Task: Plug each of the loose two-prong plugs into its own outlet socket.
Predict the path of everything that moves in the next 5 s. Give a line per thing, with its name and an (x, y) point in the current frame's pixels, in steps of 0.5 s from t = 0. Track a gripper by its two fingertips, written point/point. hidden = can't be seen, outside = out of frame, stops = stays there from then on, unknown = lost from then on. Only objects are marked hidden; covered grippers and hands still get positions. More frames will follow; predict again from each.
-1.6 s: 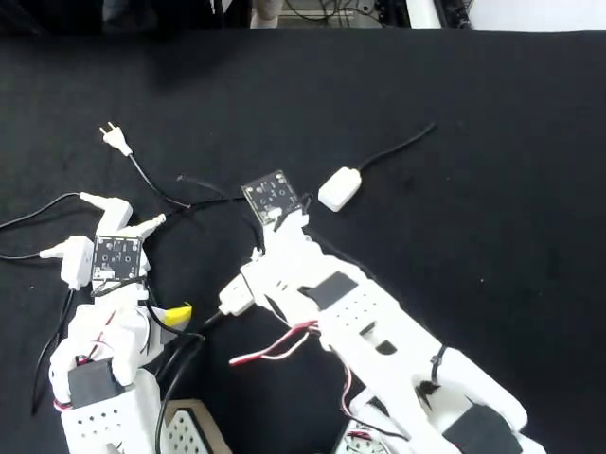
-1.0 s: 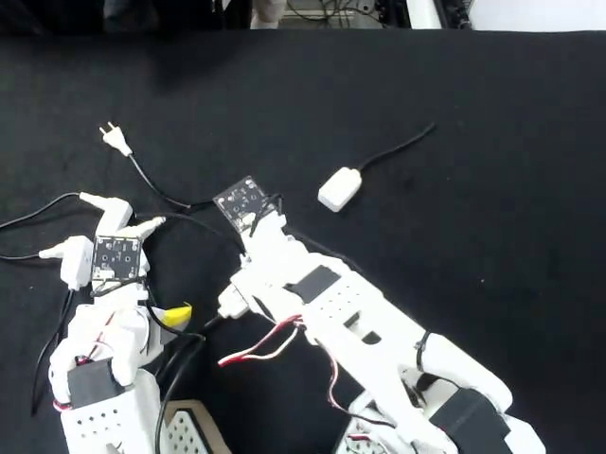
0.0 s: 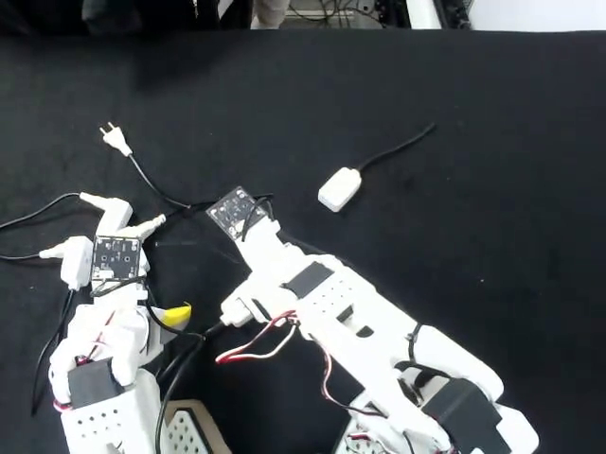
white outlet socket with black cord: (244, 305) (255, 295) (265, 284) (272, 298) stops
white two-prong plug with black cord: hidden hidden (292, 270) (297, 312) (298, 323) stops
white outlet socket with black cord: (340, 188) (340, 188) (340, 188) (340, 188) hidden hidden (316, 201) (281, 232) (274, 265) stops
left gripper: (190, 305)/(128, 295) (184, 300)/(121, 293) (178, 295)/(115, 292) (164, 262)/(101, 279) (172, 277)/(108, 282) (178, 295)/(116, 288) (178, 295)/(116, 288) (178, 295)/(116, 288) (177, 295)/(115, 288) (172, 278)/(108, 278) (160, 193)/(93, 219)
right gripper: (259, 290)/(272, 277) (280, 250)/(303, 239) (301, 210)/(335, 201) (349, 165)/(394, 162) (316, 180)/(362, 175) (318, 186)/(351, 192) (310, 193)/(336, 197) (269, 235)/(290, 216) (269, 280)/(271, 250) (268, 272)/(271, 242) (269, 241)/(276, 215)

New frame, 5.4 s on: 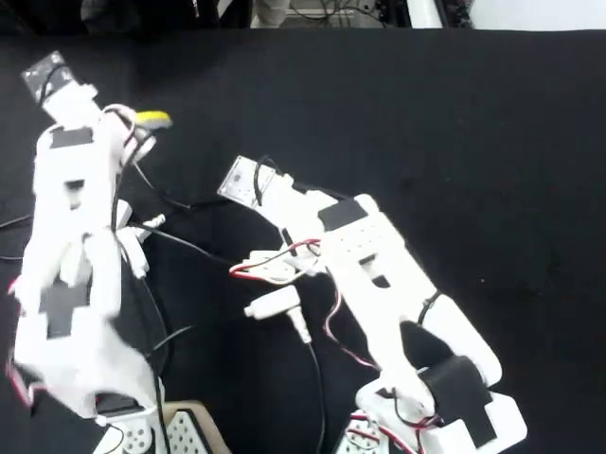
white outlet socket with black cord: (273, 302) (273, 302) (273, 302) (273, 302) (273, 302) (273, 302) (273, 302) (273, 302) (273, 302) (276, 311) (280, 322)
white two-prong plug with black cord: (298, 323) (298, 323) (298, 323) (298, 323) (298, 323) (298, 323) (298, 323) (298, 323) (298, 323) (300, 333) (303, 346)
white two-prong plug with black cord: hidden hidden hidden hidden (116, 140) hidden hidden hidden (201, 180) (233, 214) (272, 258)
left gripper: (170, 119)/(116, 144) (156, 127)/(111, 147) (143, 135)/(109, 149) (136, 129)/(106, 147) (132, 119)/(103, 145) (134, 128)/(106, 147) (130, 136)/(110, 147) (153, 127)/(137, 131) (203, 167)/(188, 163) (249, 223)/(234, 205) (293, 280)/(278, 246)
right gripper: (275, 260)/(281, 236) (276, 262)/(282, 238) (276, 263)/(283, 240) (276, 264)/(283, 240) (277, 265)/(283, 241) (278, 267)/(284, 243) (278, 268)/(285, 244) (297, 250)/(305, 227) (363, 242)/(378, 219) (392, 254)/(410, 229) (410, 270)/(430, 244)

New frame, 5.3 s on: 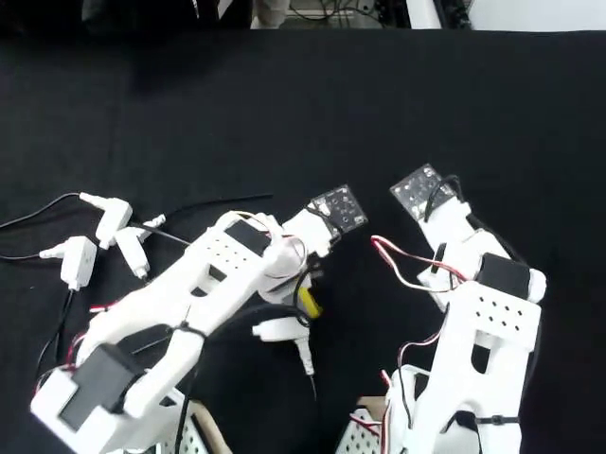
white two-prong plug with black cord: (296, 284) (296, 285) hidden hidden hidden hidden hidden (263, 255) (262, 255) (264, 257) (268, 254)
left gripper: (319, 314)/(305, 270) (236, 236)/(169, 216) (186, 292)/(118, 282) (192, 330)/(131, 305) stops
right gripper: (421, 279)/(441, 253) (352, 288)/(360, 253) (291, 307)/(292, 276) (289, 303)/(291, 275) (292, 295)/(294, 278) (282, 285)/(287, 270) (272, 276)/(280, 261) (262, 266)/(273, 253) (262, 266)/(272, 253) (263, 266)/(273, 253) (266, 263)/(277, 250)

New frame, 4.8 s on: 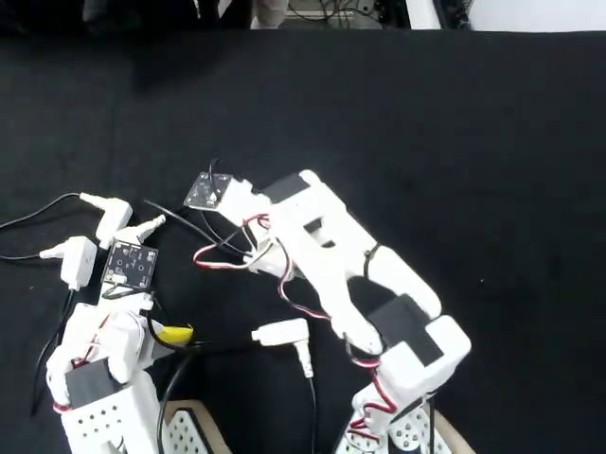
white outlet socket with black cord: (271, 262) (271, 262) (271, 262) (271, 262) (271, 262) hidden (271, 262) (272, 261) (281, 251) (287, 247) (289, 260)
white two-prong plug with black cord: (265, 258) (272, 248) (270, 245) (294, 216) (378, 184) (407, 179) (429, 181) (434, 182) (431, 181) (404, 188) (344, 205)
left gripper: (192, 331)/(131, 305) (192, 331)/(131, 305) (192, 331)/(131, 305) (192, 331)/(131, 305) (215, 298)/(152, 278) (217, 309)/(206, 257) (242, 286)/(240, 244) (258, 282)/(252, 243) (273, 273)/(263, 243) (276, 261)/(263, 248) (261, 264)/(247, 268)
right gripper: (264, 267)/(275, 253) (268, 258)/(280, 246) (264, 253)/(278, 243) (286, 222)/(302, 219) (364, 189)/(381, 193) (393, 180)/(409, 188) (416, 178)/(431, 190) (421, 178)/(437, 191) (419, 177)/(435, 191) (393, 185)/(409, 195) (334, 207)/(352, 207)

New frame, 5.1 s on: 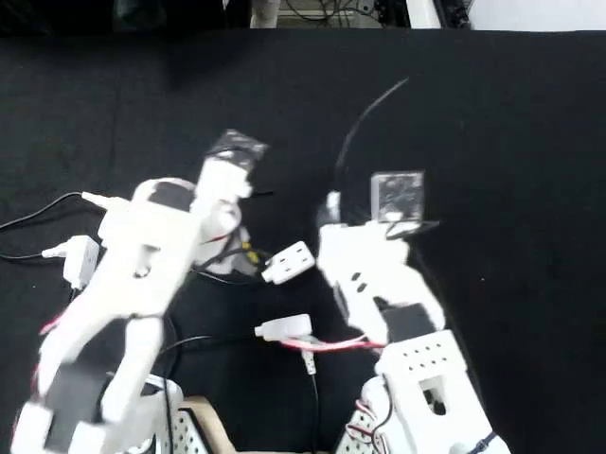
white two-prong plug with black cord: (332, 209) (300, 234) (297, 246) (305, 240) (306, 234) (302, 232) hidden (362, 284) stops
left gripper: (258, 265)/(244, 271) (183, 291)/(154, 286) (168, 310)/(136, 302) (167, 314)/(134, 305) stops
right gripper: (322, 211)/(341, 210) (289, 235)/(308, 230) (287, 246)/(305, 240) (294, 242)/(313, 237) (295, 238)/(314, 233) (303, 237)/(322, 232) (359, 241)/(377, 239) (351, 273)/(370, 271) stops

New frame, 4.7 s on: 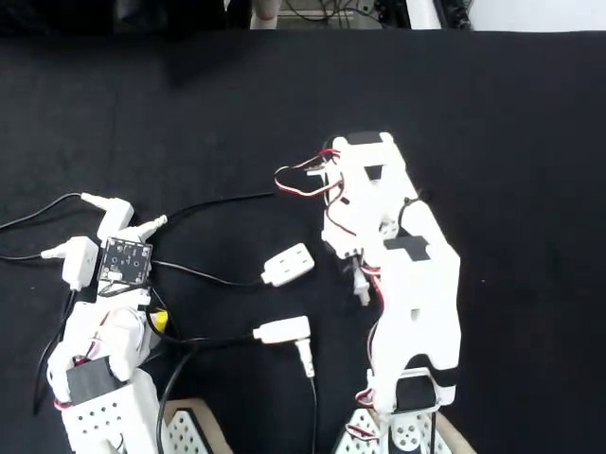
white outlet socket with black cord: (288, 264) (287, 265) (287, 266) (287, 266) (287, 265) (287, 265) (286, 268) (283, 278) (284, 287) stops
white two-prong plug with black cord: (361, 287) (363, 283) (330, 256) (297, 236) (298, 241) (303, 240) (304, 252) (296, 265) hidden (302, 276) (302, 276)
right gripper: (348, 276)/(371, 276) (352, 273)/(372, 273) (320, 252)/(339, 250) (287, 237)/(306, 233) (288, 241)/(307, 238) (293, 239)/(311, 240) (294, 249)/(312, 252) (287, 266)/(304, 262) (289, 276)/(307, 264) (306, 270)/(328, 258) (347, 257)/(367, 250)

